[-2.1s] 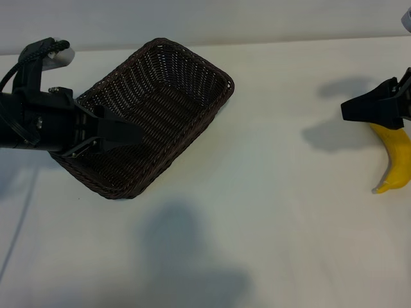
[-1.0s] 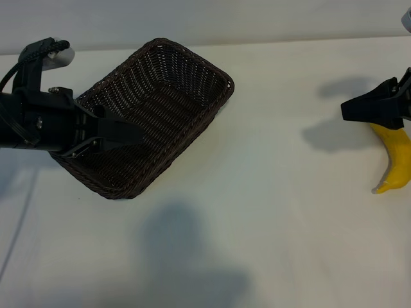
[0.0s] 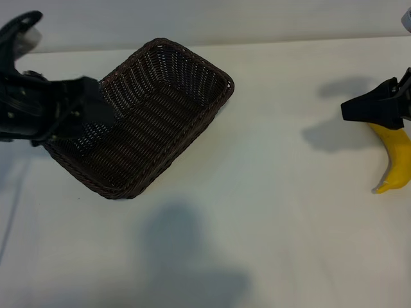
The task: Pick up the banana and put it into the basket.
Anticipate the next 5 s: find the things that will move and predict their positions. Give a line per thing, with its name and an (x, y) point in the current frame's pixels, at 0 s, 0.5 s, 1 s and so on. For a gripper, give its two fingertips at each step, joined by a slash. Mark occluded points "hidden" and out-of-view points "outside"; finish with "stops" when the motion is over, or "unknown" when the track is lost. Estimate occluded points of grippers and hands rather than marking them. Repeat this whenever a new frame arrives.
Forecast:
dark brown wicker basket: (138, 118) (138, 118) (138, 118) (138, 118) (138, 118) (140, 117) (145, 116) (154, 114) (167, 108) (186, 111) (207, 126)
robot's left gripper: (84, 127)/(111, 115) (24, 153)/(55, 132) (48, 175)/(76, 152) (58, 177)/(85, 155) (74, 182)/(98, 161) (85, 181)/(95, 171) (89, 174)/(96, 167) (87, 167)/(94, 162) (94, 123)/(102, 120) (106, 115)/(113, 114) (140, 129)/(147, 128)

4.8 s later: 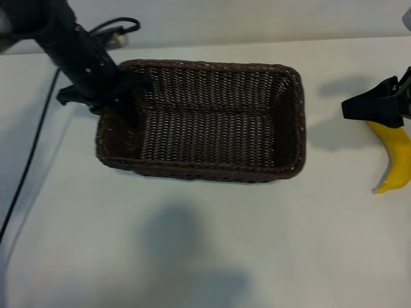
dark brown wicker basket: (202, 121) (215, 134) stops
robot's left gripper: (128, 123)/(136, 122) (145, 137)/(152, 136) (146, 137)/(154, 136) (135, 137)/(159, 134) (111, 112)/(138, 112) (39, 83)/(70, 84) outside/(18, 76) outside/(15, 111) outside outside outside
robot's right gripper: (347, 110)/(367, 105) (347, 110)/(367, 105) (347, 110)/(367, 105) (347, 110)/(367, 105) (347, 110)/(367, 105) (347, 110)/(367, 105) (347, 110)/(367, 105) (347, 110)/(367, 105) (347, 110)/(367, 105) (347, 110)/(367, 105) (350, 102)/(371, 99)

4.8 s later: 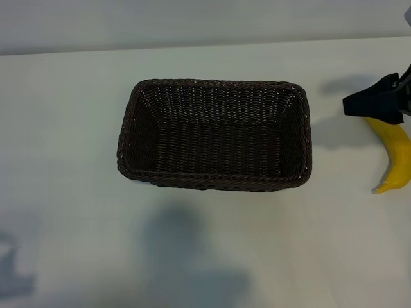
yellow banana: (392, 144) (392, 144) (392, 144) (392, 144) (392, 144) (392, 144) (393, 143) (395, 140) (397, 110) (357, 103) (281, 93)
robot's right gripper: (348, 107)/(368, 103) (354, 94)/(376, 93) (360, 93)/(384, 93) (374, 85)/(400, 87) (400, 106)/outside (393, 128)/outside (388, 144)/outside (390, 148)/(410, 147) (395, 115)/outside (349, 108)/(371, 104) (277, 98)/(296, 88)

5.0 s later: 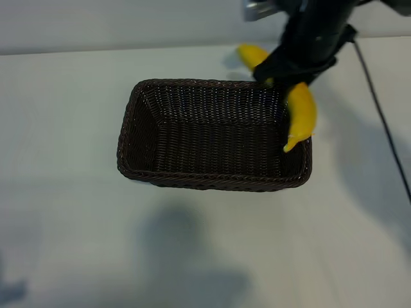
yellow banana: (284, 92) (247, 104) (220, 115) (219, 126) (220, 130) (219, 120) stops
robot's right gripper: (282, 96)/(301, 87) (237, 116)/(241, 95) (219, 121)/(222, 100) (219, 128)/(221, 108) (221, 134)/(224, 107) (224, 106)/(231, 78) (243, 77)/(263, 55) (300, 45)/(324, 39) (391, 28)/outside outside outside

